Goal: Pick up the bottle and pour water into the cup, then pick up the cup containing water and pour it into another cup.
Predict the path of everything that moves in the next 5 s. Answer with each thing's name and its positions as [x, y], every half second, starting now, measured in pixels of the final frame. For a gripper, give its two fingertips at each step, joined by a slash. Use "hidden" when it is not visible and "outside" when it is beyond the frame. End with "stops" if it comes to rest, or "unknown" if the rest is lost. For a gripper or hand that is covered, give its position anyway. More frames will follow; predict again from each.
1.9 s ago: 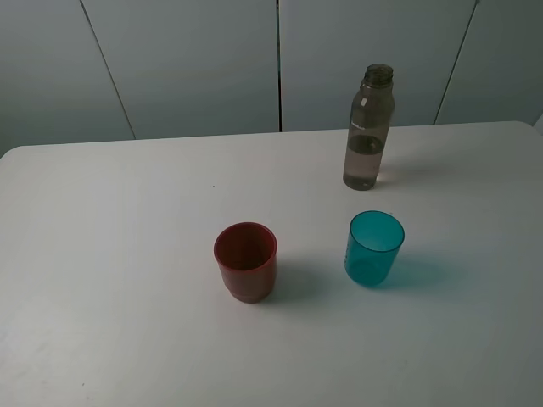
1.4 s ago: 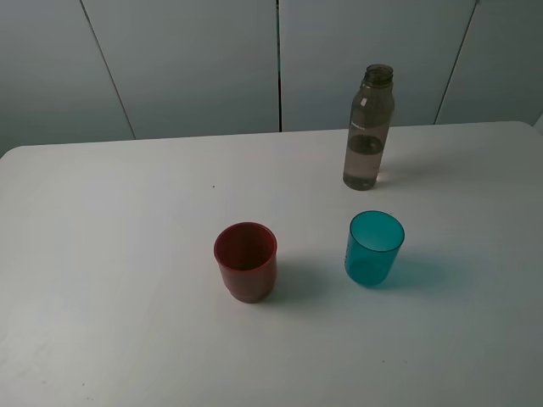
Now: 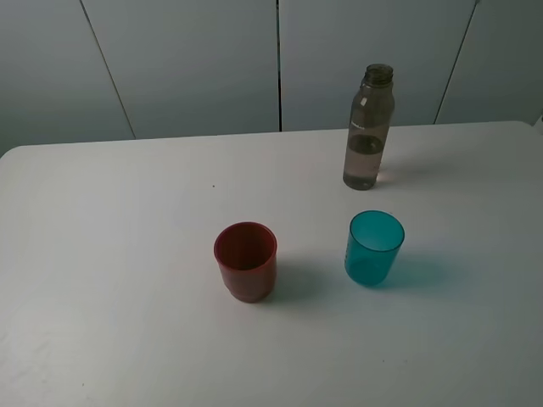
smoky transparent bottle: [369, 129] [369, 129] [369, 129] [369, 129] [369, 129] [370, 128] [379, 113] [391, 88] [432, 112] [474, 138] [477, 170]
black robot gripper: outside [410, 109]/[444, 93] [363, 130]/[395, 117] [345, 129]/[386, 119] [337, 124]/[380, 112] [340, 125]/[375, 114] [349, 114]/[379, 102] [359, 95]/[388, 81] [394, 122]/[431, 96] [429, 151]/[476, 114] [436, 189]/[458, 140]

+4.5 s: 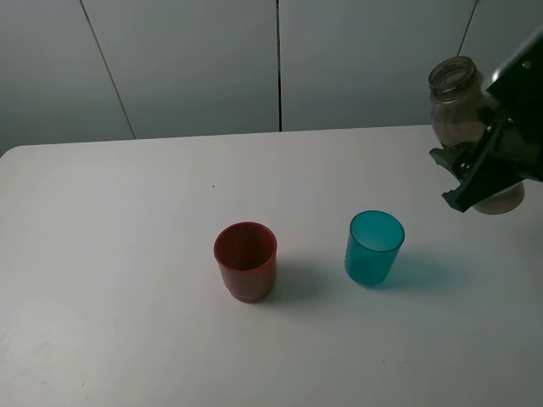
smoky transparent bottle: [476, 139] [477, 169] [478, 165] [477, 170] [476, 170] [474, 169] [471, 164] [468, 158] [466, 156] [464, 155] [463, 148]
black robot gripper: [430, 153]/[478, 114] [436, 189]/[458, 140] [440, 191]/[455, 139] [443, 201]/[451, 146] [445, 203]/[449, 148] [448, 204]/[446, 149] [449, 201]/[441, 146] [448, 196]/[437, 142] [448, 195]/[435, 140] [448, 193]/[432, 139] [449, 186]/[429, 133]

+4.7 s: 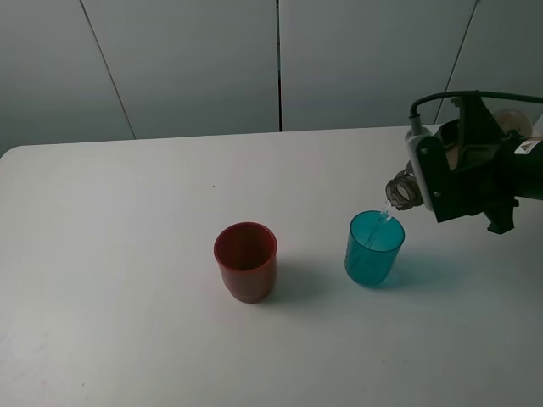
smoky transparent bottle: [463, 154] [463, 145] [463, 136] [464, 126] [464, 128] [463, 137] [463, 141] [463, 141] [458, 130] [446, 106] [435, 82]
black robot gripper: [448, 192]/[431, 139] [449, 183]/[427, 130] [450, 174]/[424, 121] [451, 164]/[425, 112] [451, 166]/[425, 113] [451, 175]/[425, 123] [452, 179]/[425, 127] [452, 180]/[424, 128] [442, 162]/[425, 118] [421, 126]/[428, 96] [400, 90]/[430, 75]

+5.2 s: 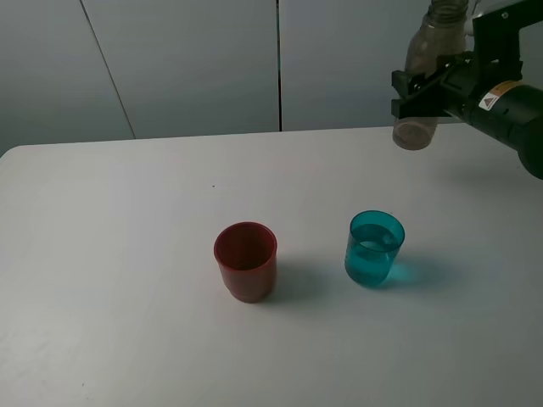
smoky transparent bottle: [431, 75] [417, 95] [406, 113] [402, 120] [400, 124] stops
black robot gripper: [393, 78]/[431, 68] [384, 96]/[419, 87] [376, 113]/[410, 103] [368, 122]/[409, 108] [372, 102]/[420, 88] [394, 52]/[448, 41] [416, 66]/[477, 55] [422, 161]/[491, 149] [403, 225]/[463, 200] [398, 245]/[457, 215] [397, 255]/[456, 223]

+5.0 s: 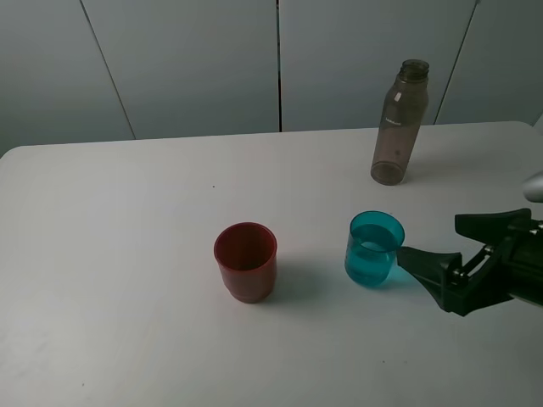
teal translucent cup: [373, 248] [373, 248] [373, 248] [373, 248] [373, 247] [371, 246] [369, 245] [370, 242] [370, 242] [372, 228] [366, 191]
black robot gripper: [397, 255]/[456, 223] [386, 286]/[437, 255] [381, 264]/[432, 227] [367, 274]/[414, 232] [355, 280]/[397, 234] [345, 271]/[388, 226] [336, 263]/[379, 217] [336, 257]/[374, 219] [338, 254]/[373, 220] [339, 239]/[376, 206] [331, 205]/[372, 171]

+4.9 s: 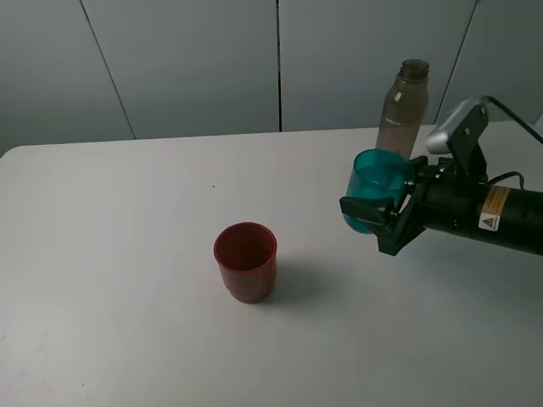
teal translucent cup: [376, 192] [336, 191] [312, 181] [298, 175] [291, 175] [292, 176] [287, 180] [283, 178] [279, 176] [277, 175] [275, 173]
black robot gripper: [340, 203]/[382, 170] [303, 209]/[341, 171] [286, 209]/[318, 161] [279, 205]/[303, 151] [275, 207]/[294, 149] [277, 209]/[293, 151] [274, 215]/[284, 153] [273, 212]/[278, 151] [272, 209]/[273, 149] [272, 207]/[268, 148] [273, 205]/[263, 147]

